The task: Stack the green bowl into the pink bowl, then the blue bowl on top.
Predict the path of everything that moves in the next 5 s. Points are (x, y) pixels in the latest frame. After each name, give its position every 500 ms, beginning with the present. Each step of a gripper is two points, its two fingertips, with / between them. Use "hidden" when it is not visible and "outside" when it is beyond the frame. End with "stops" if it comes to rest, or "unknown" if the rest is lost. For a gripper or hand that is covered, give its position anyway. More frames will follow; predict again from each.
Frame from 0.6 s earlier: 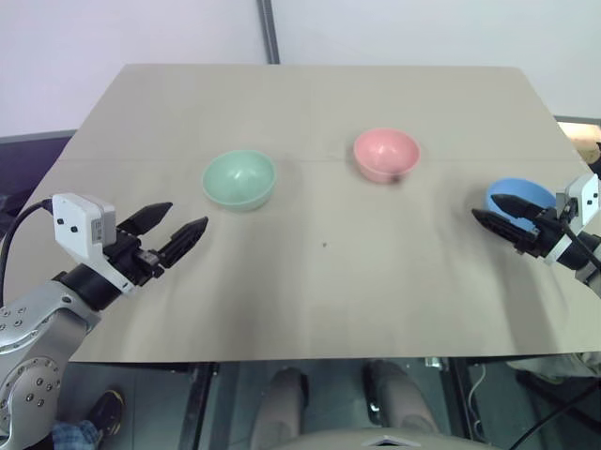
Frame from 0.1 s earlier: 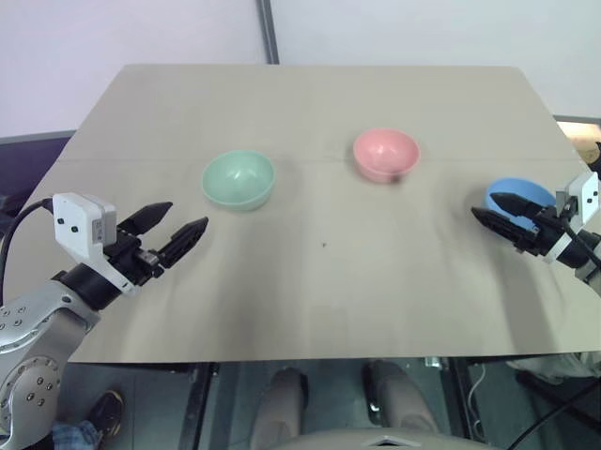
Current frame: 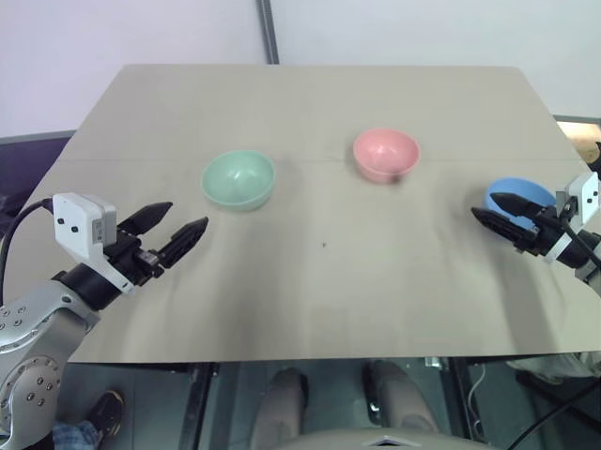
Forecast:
pink bowl: (386, 155) (386, 155) (386, 155) (383, 153) (364, 161) (329, 227) (329, 232) stops
left gripper: (173, 202)/(208, 217) (189, 209)/(220, 227) (205, 215)/(232, 237) (218, 221)/(243, 245) (216, 220)/(241, 245) (216, 222)/(241, 247) (212, 223)/(237, 247) (205, 206)/(232, 229) (224, 179)/(244, 211) (246, 191)/(255, 218) (259, 206)/(264, 214)
right gripper: (489, 194)/(470, 208) (466, 183)/(448, 200) (432, 171)/(418, 193) (374, 165)/(370, 189) (365, 190)/(365, 197) (337, 254)/(339, 265) (344, 222)/(347, 251) (384, 189)/(376, 215) (427, 181)/(412, 199) (427, 173)/(412, 193) (420, 177)/(410, 200)

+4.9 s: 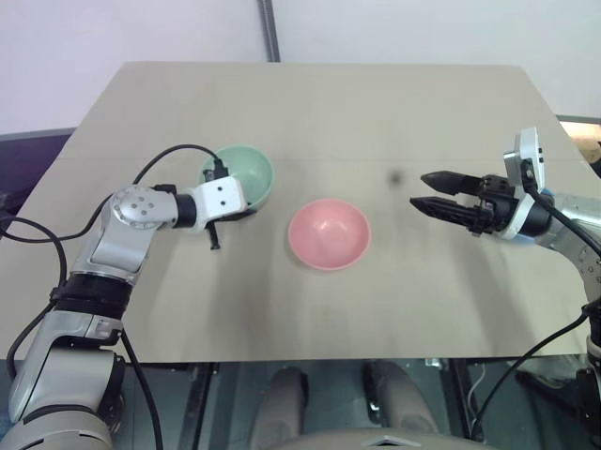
green bowl: (237, 178) (276, 190) (316, 201) (331, 228) stops
blue bowl: (523, 209) (523, 209) (523, 209) (523, 209) (523, 209) (523, 209) (507, 208) (427, 202) (353, 218) (332, 220) (332, 220)
left gripper: (252, 203)/(257, 211) (287, 216)/(289, 226) (322, 229)/(322, 242) (338, 233)/(334, 254) (302, 220)/(300, 240) (265, 207)/(266, 227) (245, 197)/(248, 216) (248, 196)/(251, 216) (250, 193)/(254, 213) (250, 193)/(254, 213) (242, 195)/(249, 213)
right gripper: (420, 177)/(409, 200) (422, 176)/(411, 200) (424, 175)/(413, 200) (431, 176)/(418, 201) (455, 189)/(437, 210) (478, 202)/(457, 220) (480, 214)/(457, 230) (414, 218)/(397, 234) (351, 241)/(342, 257) (331, 223)/(328, 249) (416, 182)/(411, 200)

